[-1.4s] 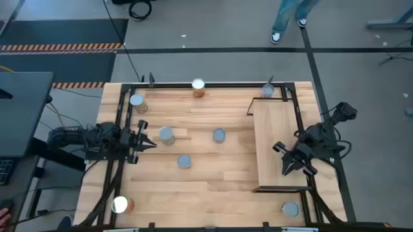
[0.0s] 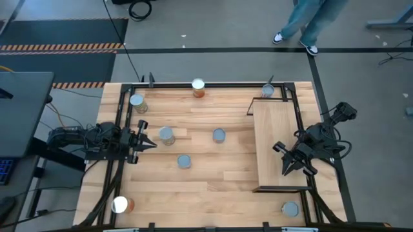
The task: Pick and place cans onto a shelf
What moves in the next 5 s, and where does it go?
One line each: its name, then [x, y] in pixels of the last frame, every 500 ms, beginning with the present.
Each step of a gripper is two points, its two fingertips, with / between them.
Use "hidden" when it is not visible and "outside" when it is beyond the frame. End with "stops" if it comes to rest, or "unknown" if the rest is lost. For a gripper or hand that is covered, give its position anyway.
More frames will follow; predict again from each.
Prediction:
robot's left gripper: [157, 146]/[157, 147] [157, 146]/[157, 147] [156, 144]/[155, 145] [157, 125]/[157, 126] [157, 123]/[157, 124] [157, 121]/[157, 122] [157, 121]/[157, 122] [157, 121]/[157, 122] [156, 118]/[156, 119] [152, 110]/[152, 110] [149, 106]/[149, 107]
robot's right gripper: [283, 175]/[282, 174] [283, 175]/[282, 174] [283, 175]/[282, 174] [285, 172]/[283, 170] [324, 146]/[323, 144] [292, 91]/[292, 91] [290, 75]/[291, 75] [270, 57]/[279, 59] [256, 47]/[268, 46] [259, 62]/[268, 62] [257, 81]/[271, 81]

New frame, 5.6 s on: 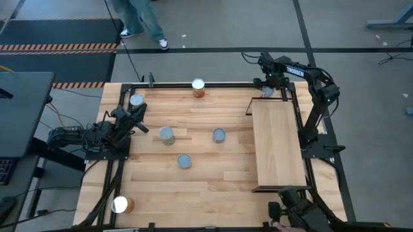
small can with white label: [267, 92] [267, 92] [263, 82] [263, 87] [263, 111] [263, 109] [262, 111] stops
robot's right gripper: [260, 89]/[275, 89] [261, 93]/[272, 93] [256, 81]/[267, 81] [254, 94]/[267, 93] [259, 112]/[272, 110] [256, 110]/[271, 108] [258, 114]/[273, 111] [252, 116]/[267, 112] [238, 104]/[252, 101] [234, 110]/[247, 105] [206, 139]/[210, 125]

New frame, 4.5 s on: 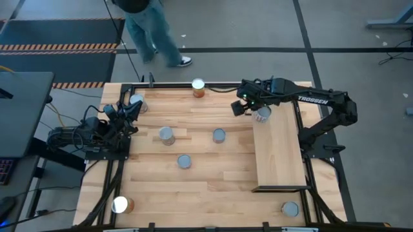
small can with red and blue label: [219, 136] [219, 136] [219, 136] [219, 136] hidden hidden hidden hidden hidden hidden [285, 115]
robot's left gripper: [142, 101]/[142, 102] [145, 105]/[145, 105] [148, 108]/[149, 108] stops
robot's right gripper: [234, 110]/[247, 105] [206, 139]/[210, 125] [214, 141]/[216, 125] [216, 143]/[217, 129] [214, 136]/[218, 126] [249, 105]/[260, 102] [279, 109]/[290, 103] [279, 116]/[290, 109] [277, 116]/[290, 108] [277, 115]/[290, 108] [263, 97]/[274, 88]

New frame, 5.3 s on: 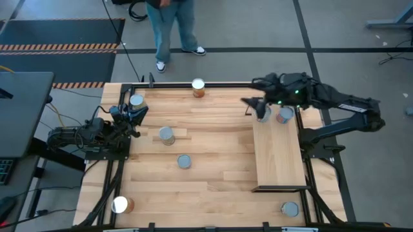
tall can with silver lid: [166, 135] [166, 135] [166, 135] [166, 135] [170, 134] [190, 131] [203, 130] [203, 130] [203, 130] [203, 131] [209, 131]
robot's left gripper: [148, 107]/[148, 108] [147, 106]/[147, 107] [156, 117]/[156, 118] [160, 139]/[162, 147] [154, 131]/[157, 139] [187, 124]/[189, 132] [190, 117]/[192, 126] [172, 107]/[176, 115] [173, 108]/[176, 115] [173, 108]/[177, 115] [175, 107]/[180, 114]
robot's right gripper: [239, 101]/[245, 87] [209, 119]/[212, 102] [208, 112]/[212, 97] [210, 115]/[213, 99] [212, 112]/[215, 96] [213, 115]/[215, 99] [207, 123]/[209, 106] [200, 133]/[203, 117] [198, 133]/[202, 118] [198, 136]/[202, 122] [198, 133]/[201, 122]

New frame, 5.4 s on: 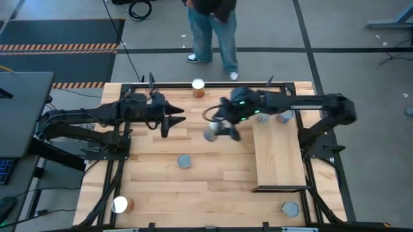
tall can with silver lid: [213, 131] [260, 133] [268, 134] stops
robot's left gripper: [185, 111]/[186, 118] [191, 105]/[192, 110] [189, 100]/[191, 105] [188, 99]/[191, 103] [189, 100]/[191, 105] [187, 98]/[190, 102] [150, 93]/[158, 96] [125, 103]/[140, 100] [127, 98]/[141, 94] [131, 95]/[145, 92] [131, 92]/[144, 89]
robot's right gripper: [215, 134]/[212, 120] [265, 141]/[257, 126] [273, 143]/[262, 131] [272, 143]/[261, 130] [271, 141]/[261, 127] [272, 134]/[262, 116] [259, 114]/[256, 93] [245, 101]/[246, 80] stops

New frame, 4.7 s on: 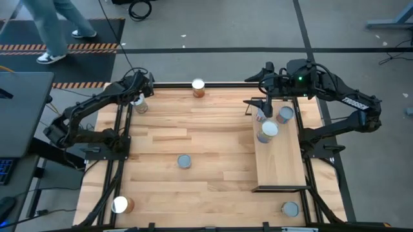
tall can with beige label: [139, 104] [139, 104] [139, 104] [139, 103] [143, 105] [146, 108] [144, 111] [143, 110] hidden hidden hidden
robot's left gripper: [130, 95]/[143, 91] [131, 93]/[142, 90] [124, 95]/[137, 90] [128, 100]/[141, 94] [133, 99]/[146, 95] [142, 99]/[154, 102] [153, 107]/[157, 119] [153, 110]/[150, 122] [153, 109]/[148, 121] [149, 109]/[142, 120] [146, 111]/[136, 119]
robot's right gripper: [243, 102]/[244, 82] [243, 99]/[245, 80] [243, 100]/[246, 81] [243, 101]/[245, 81] [243, 100]/[245, 81] [243, 100]/[245, 81] [243, 100]/[245, 82] [240, 101]/[243, 83] [237, 107]/[239, 89] [238, 110]/[239, 91] [240, 112]/[240, 93]

